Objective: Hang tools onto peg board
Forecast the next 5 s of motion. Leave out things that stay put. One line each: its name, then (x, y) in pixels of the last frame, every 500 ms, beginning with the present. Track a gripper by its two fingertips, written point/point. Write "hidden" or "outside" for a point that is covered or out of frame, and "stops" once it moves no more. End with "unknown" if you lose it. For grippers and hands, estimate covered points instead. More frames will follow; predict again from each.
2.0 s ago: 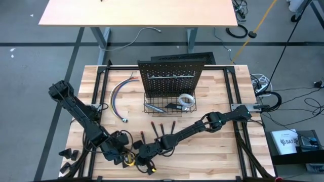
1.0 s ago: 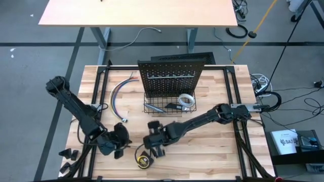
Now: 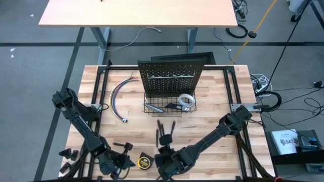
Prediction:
robot's left gripper: (135, 167)/(135, 167) (137, 178)/(136, 179) (141, 169)/(136, 176) (142, 166)/(137, 173) (142, 161)/(138, 169) (145, 160)/(140, 167) (144, 158)/(140, 165) (145, 156)/(142, 163) (146, 156)/(142, 162) (147, 153)/(142, 162) (148, 149)/(145, 157)
robot's right gripper: (159, 149)/(159, 149) (155, 154)/(155, 154) (147, 159)/(147, 159) (145, 158)/(145, 158) (148, 153)/(148, 153) (149, 152)/(149, 152) (152, 150)/(152, 150) (152, 151)/(152, 151) (151, 151)/(151, 151) (150, 151)/(150, 151) (151, 149)/(151, 149)

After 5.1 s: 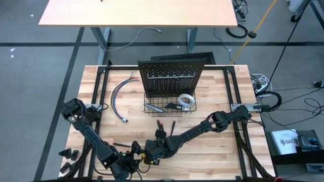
robot's left gripper: (148, 149)/(145, 157) (147, 151)/(143, 159) (144, 154)/(141, 162) (145, 154)/(141, 158) (145, 154)/(142, 158) (145, 155)/(141, 159) (145, 155)/(141, 159) (144, 155)/(141, 159) (145, 154)/(142, 158) stops
robot's right gripper: (152, 149)/(152, 149) (152, 148)/(152, 148) (152, 148)/(152, 148) (151, 148)/(151, 148) (151, 139)/(151, 139) (149, 151)/(149, 151) (150, 155)/(150, 155) (153, 153)/(153, 153) stops

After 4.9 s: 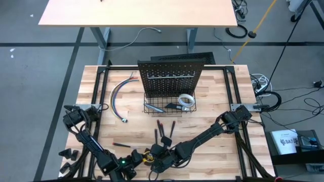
yellow and black tape measure: (149, 157) (150, 154) (155, 160) (161, 169) (161, 169) (162, 169) (157, 161) (153, 154) stops
black screwdriver with red cap: (156, 143) (156, 143) (159, 145) (160, 146) (160, 146) (160, 146) (155, 144) (151, 142) hidden (139, 144) (139, 144)
robot's left gripper: (147, 156)/(144, 159) (148, 154)/(146, 159) (152, 150)/(150, 157) (150, 149)/(149, 154) (150, 158)/(150, 158) (153, 168)/(153, 168) (154, 167)/(154, 167) (150, 154)/(150, 154) (143, 146)/(143, 146) (146, 147)/(146, 147) (142, 151)/(142, 154)
robot's right gripper: (154, 154)/(154, 154) (154, 149)/(154, 149) (154, 149)/(154, 149) (158, 138)/(158, 138) (171, 159)/(171, 159) (170, 176)/(170, 176) (164, 156)/(164, 156) (171, 139)/(171, 139) (168, 142)/(168, 142) (168, 145)/(168, 145) (167, 153)/(168, 151)

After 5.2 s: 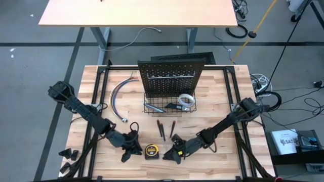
robot's right gripper: (162, 159)/(163, 156) (152, 171)/(154, 168) (154, 170)/(157, 168) (155, 162)/(159, 161) (156, 156)/(160, 156) (153, 153)/(157, 152) (152, 149)/(156, 149) (153, 151)/(157, 151) (152, 149)/(156, 149) (151, 148)/(157, 148) (147, 147)/(152, 147)

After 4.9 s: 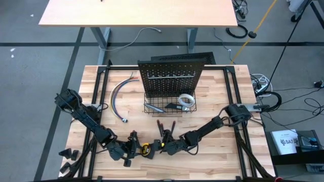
yellow and black tape measure: (147, 151) (147, 152) (147, 154) (154, 145) (169, 132) (175, 124) (173, 121) (172, 118) (171, 116) (171, 117) (167, 118)
robot's left gripper: (144, 149)/(143, 153) (144, 149)/(143, 153) (143, 147)/(142, 152) (141, 142)/(140, 147) (148, 141)/(148, 146) (159, 136)/(159, 140) (164, 127)/(163, 137) (165, 119)/(165, 131) (167, 113)/(168, 125) (168, 114)/(169, 126) (168, 112)/(169, 123)
robot's right gripper: (148, 146)/(153, 147) (147, 148)/(152, 148) (147, 150)/(151, 148) (151, 143)/(156, 139) (176, 128)/(181, 121) (182, 127)/(183, 119) (180, 120)/(180, 112) (176, 117)/(176, 109) (175, 115)/(175, 107) (174, 118)/(174, 110) (170, 115)/(170, 108)

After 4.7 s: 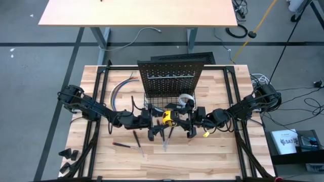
yellow and black tape measure: (170, 118) (165, 118) (160, 123) (154, 128) (151, 131) (151, 129) (152, 127) (155, 123) (158, 118) (156, 116) (156, 115)
robot's left gripper: (168, 113)/(169, 125) (168, 114)/(169, 124) (164, 116)/(165, 126) (154, 128)/(152, 138) (153, 123)/(152, 133) (153, 122)/(153, 133) (151, 120)/(152, 135) (142, 117)/(144, 130) (147, 110)/(148, 124) (151, 109)/(151, 123) (152, 109)/(152, 119)
robot's right gripper: (174, 117)/(174, 109) (169, 116)/(169, 108) (166, 119)/(167, 111) (161, 136)/(161, 123) (154, 140)/(154, 126) (154, 133)/(155, 124) (154, 131)/(155, 123) (161, 123)/(164, 115) (163, 120)/(163, 113) (160, 119)/(161, 111) (160, 118)/(160, 111)

